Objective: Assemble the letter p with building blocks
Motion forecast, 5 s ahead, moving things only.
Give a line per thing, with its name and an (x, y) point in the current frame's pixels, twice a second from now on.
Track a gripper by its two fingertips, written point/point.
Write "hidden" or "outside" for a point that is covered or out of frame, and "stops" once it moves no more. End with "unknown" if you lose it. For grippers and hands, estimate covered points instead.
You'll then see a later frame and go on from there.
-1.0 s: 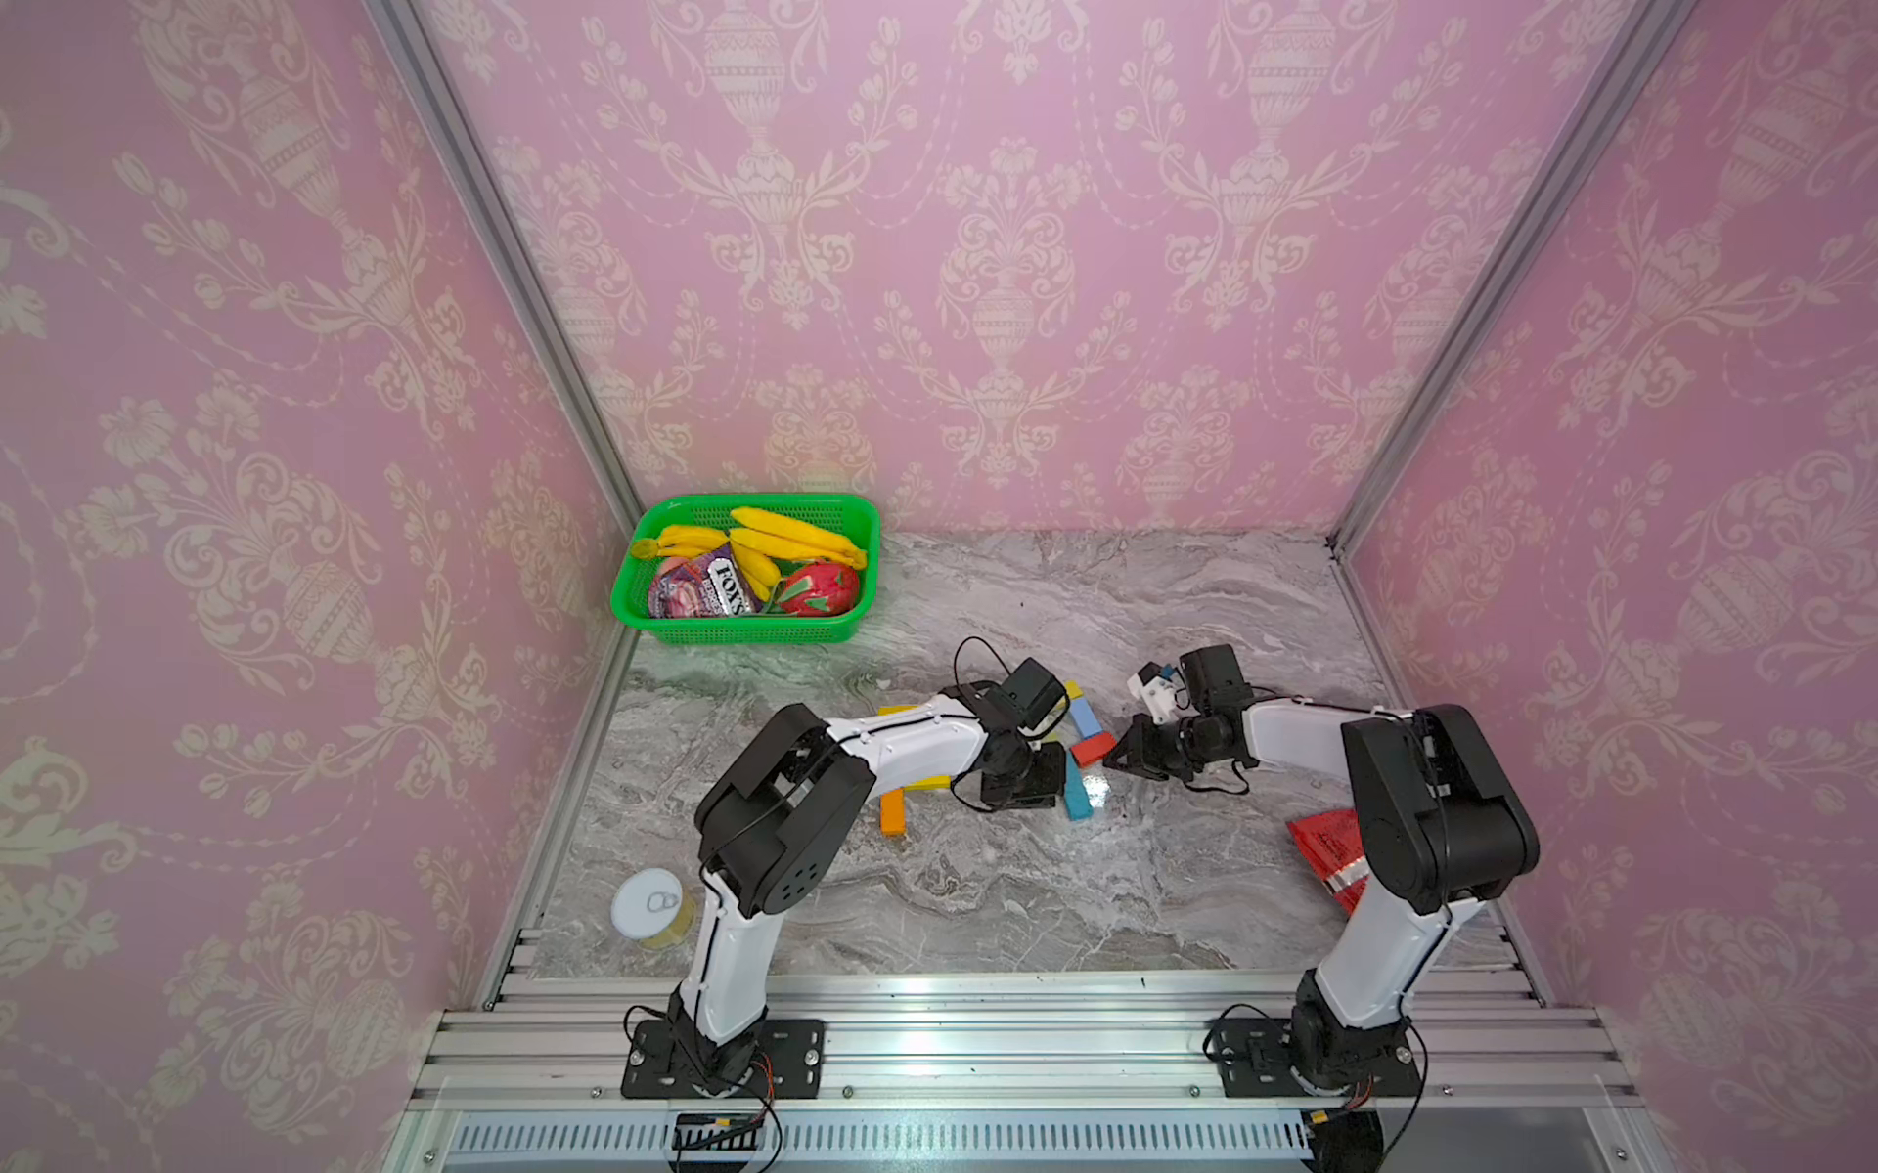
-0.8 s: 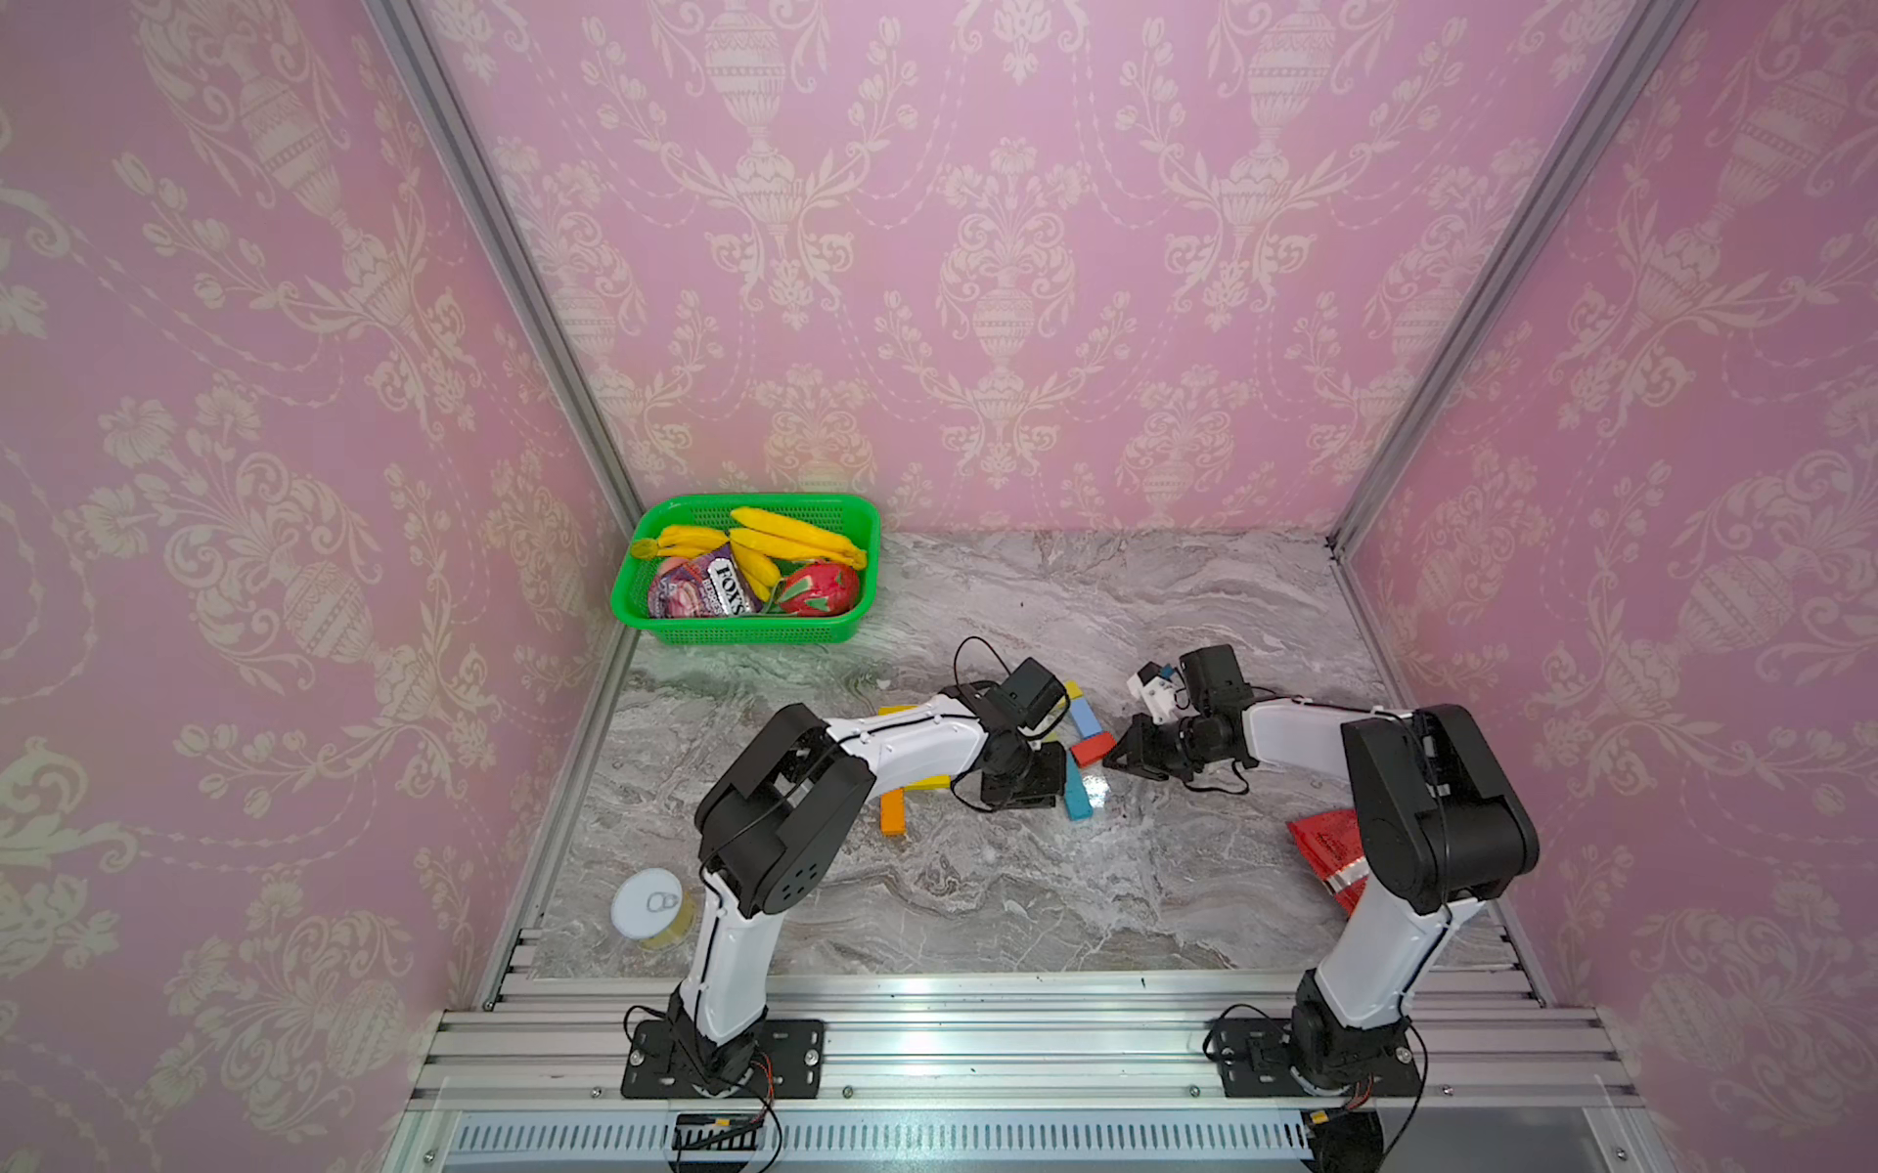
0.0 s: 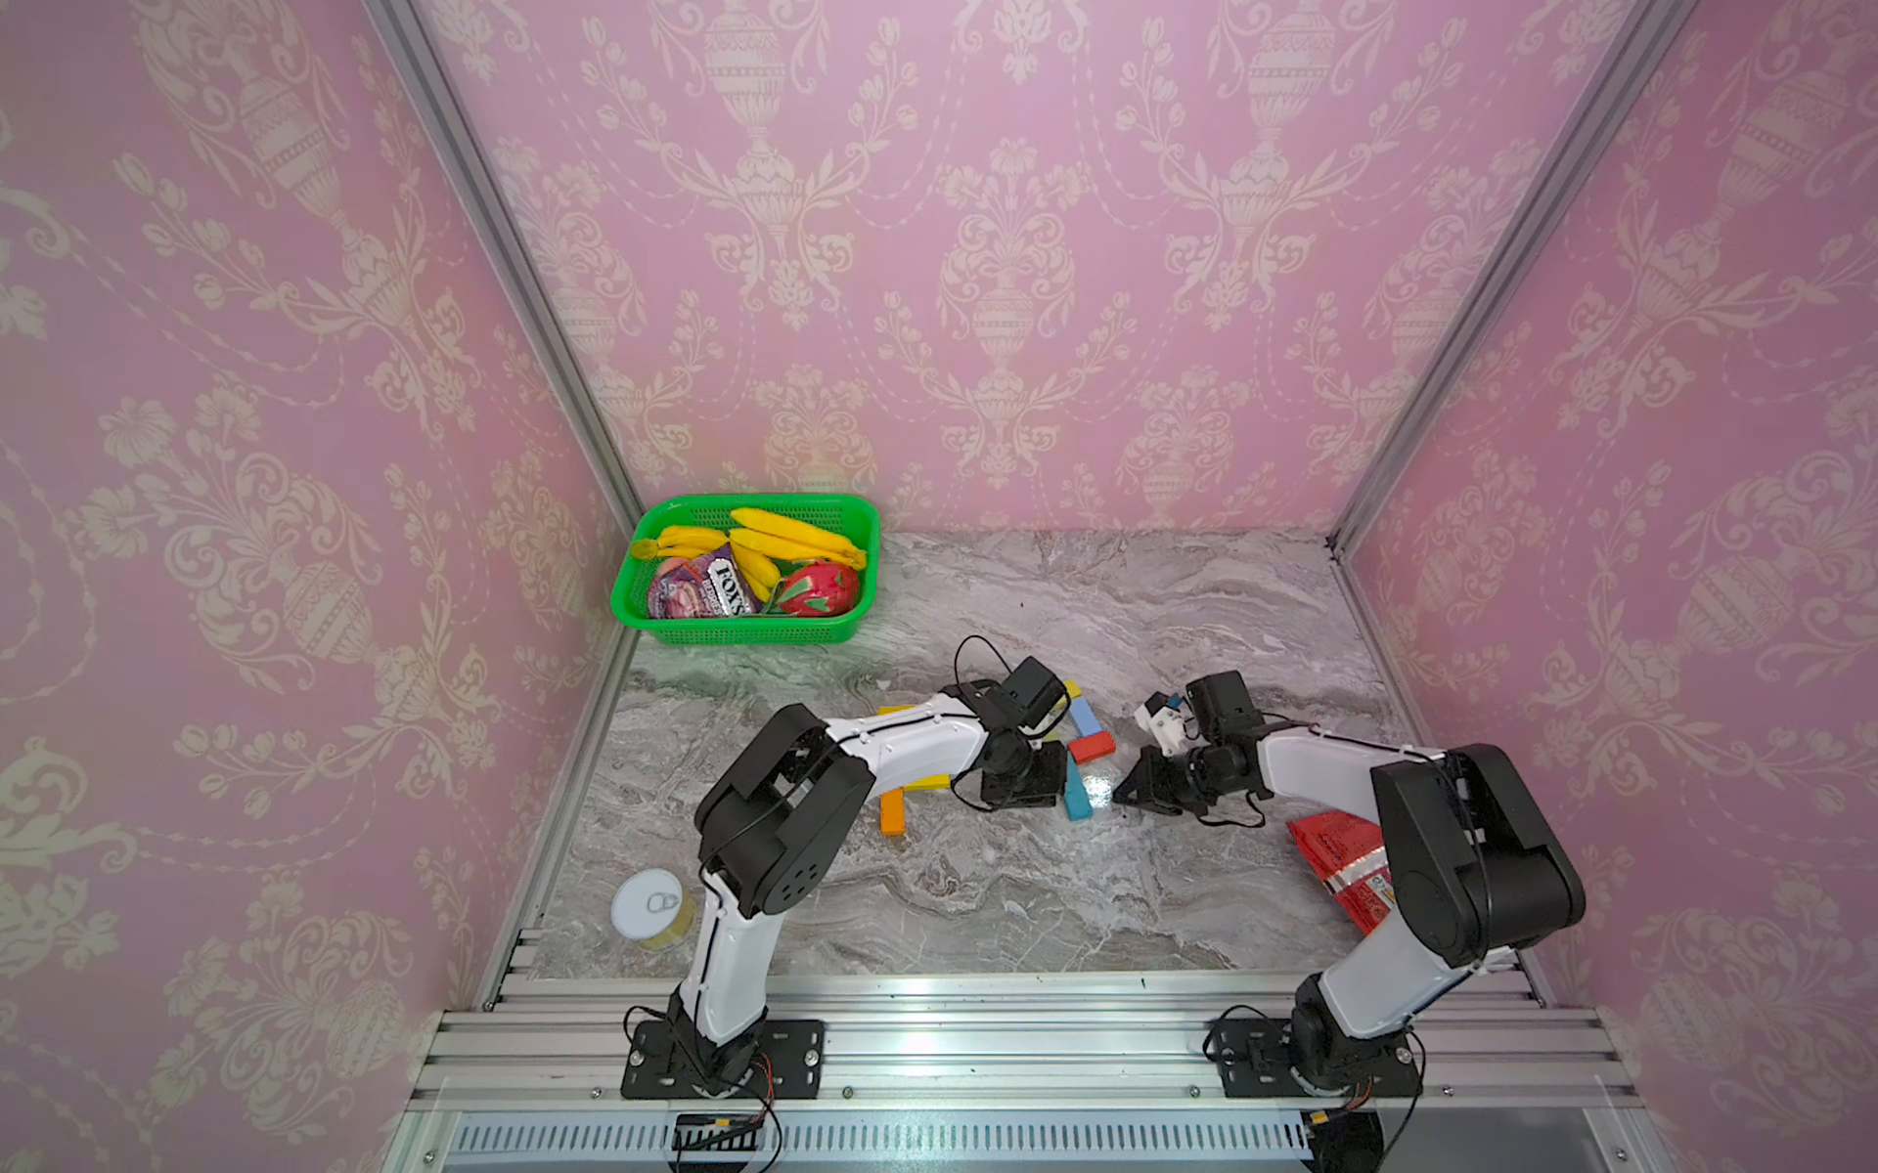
robot's left gripper: (1052, 801)/(1052, 801) (1037, 780)/(1038, 780) (1028, 773)/(1029, 773) (1028, 767)/(1028, 767) (1026, 769)/(1026, 769) (1026, 769)/(1026, 769) (1026, 767)/(1026, 766) (1025, 767)/(1026, 767) (1025, 767)/(1026, 767) (1024, 769)/(1024, 769) (1014, 747)/(1018, 747)
robot's right gripper: (1113, 797)/(1117, 798) (1101, 833)/(1106, 834) (1089, 832)/(1093, 833) (1084, 825)/(1088, 826) (1082, 821)/(1085, 821) (1089, 822)/(1094, 823) (1088, 820)/(1092, 821) (1091, 817)/(1095, 818) (1090, 816)/(1094, 818) (1093, 813)/(1098, 814) (1112, 779)/(1136, 784)

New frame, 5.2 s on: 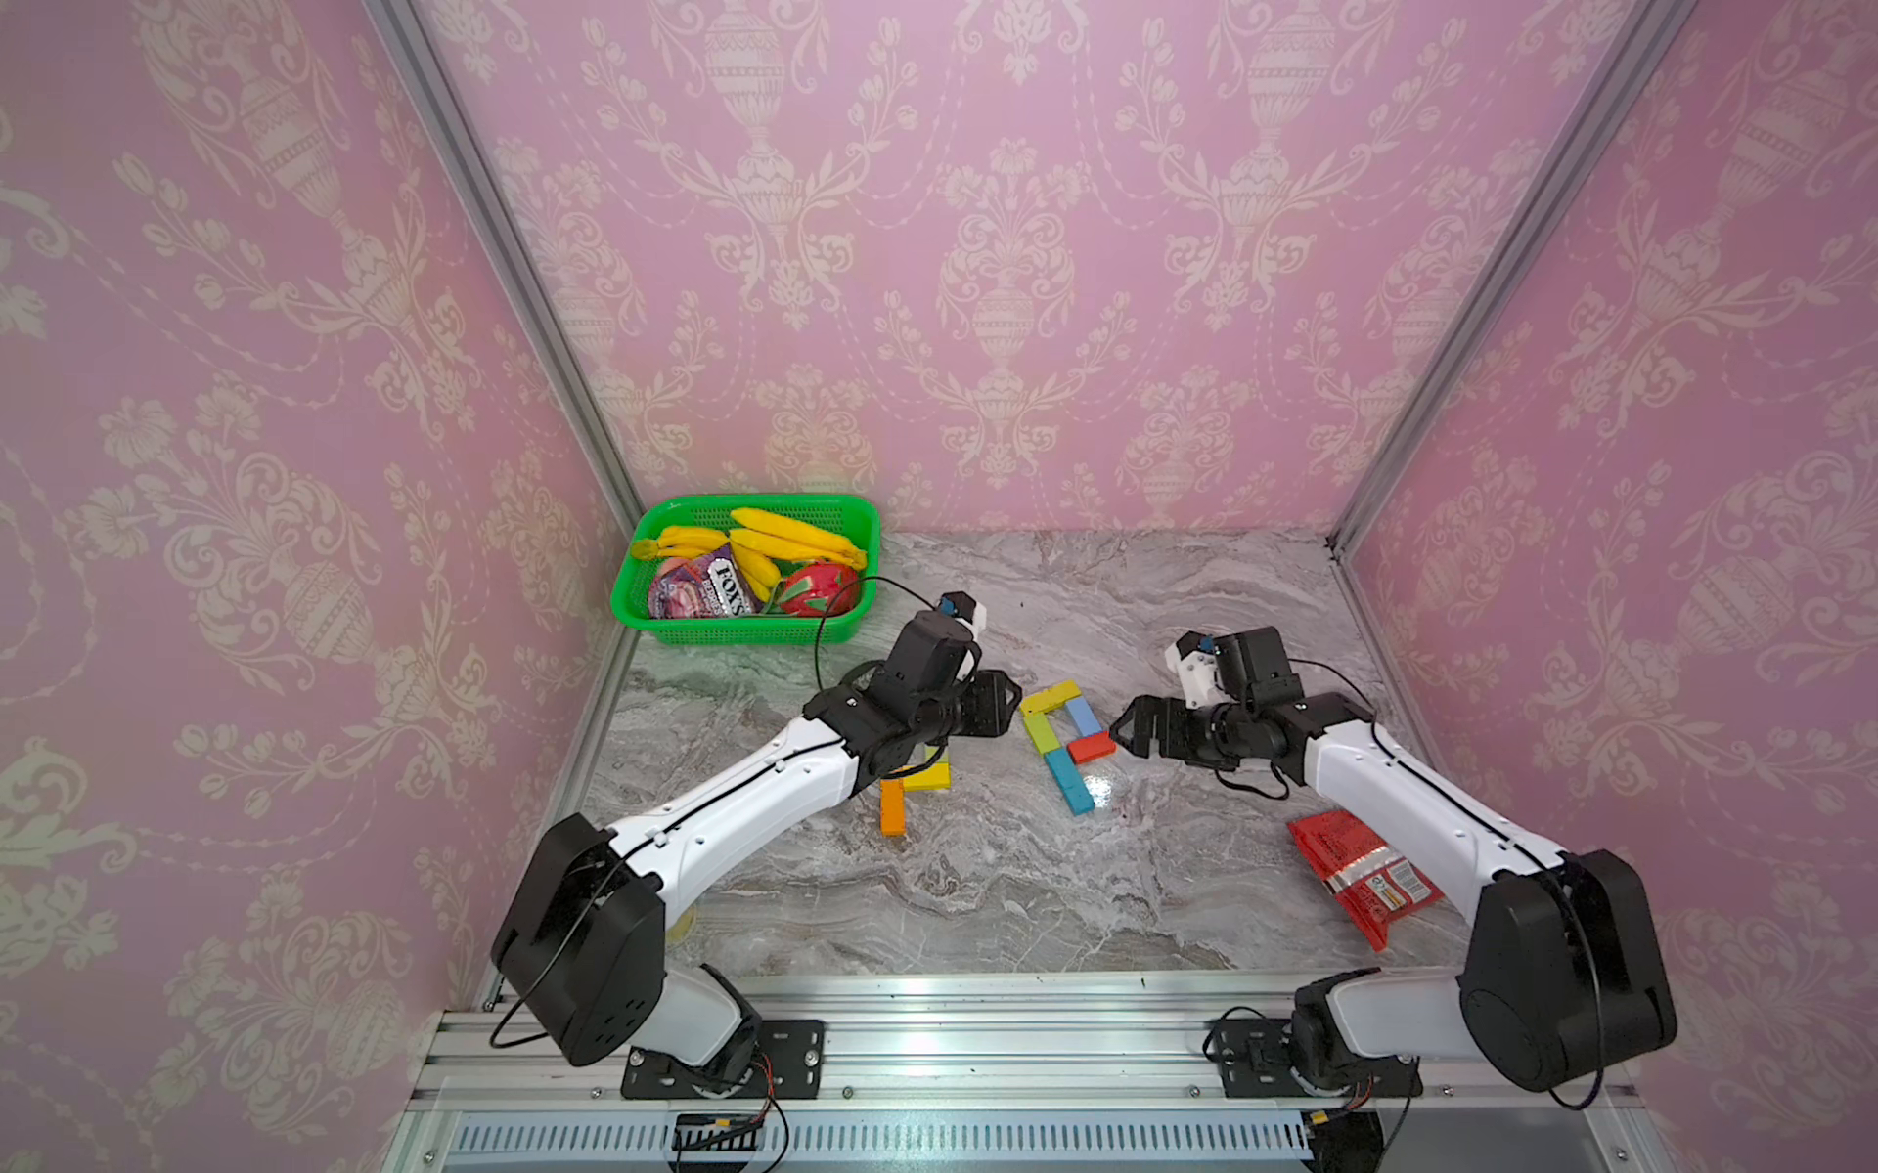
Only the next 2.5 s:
robot's left gripper: (991, 695)/(1019, 695) (874, 668)/(951, 674) (714, 703)/(790, 691) (698, 724)/(772, 712) (727, 716)/(798, 712) (722, 711)/(793, 707)
robot's right gripper: (1112, 732)/(1170, 743) (1122, 691)/(1183, 701) (1197, 647)/(1268, 660) (1222, 662)/(1297, 674) (1218, 704)/(1291, 711) (1217, 694)/(1290, 700)

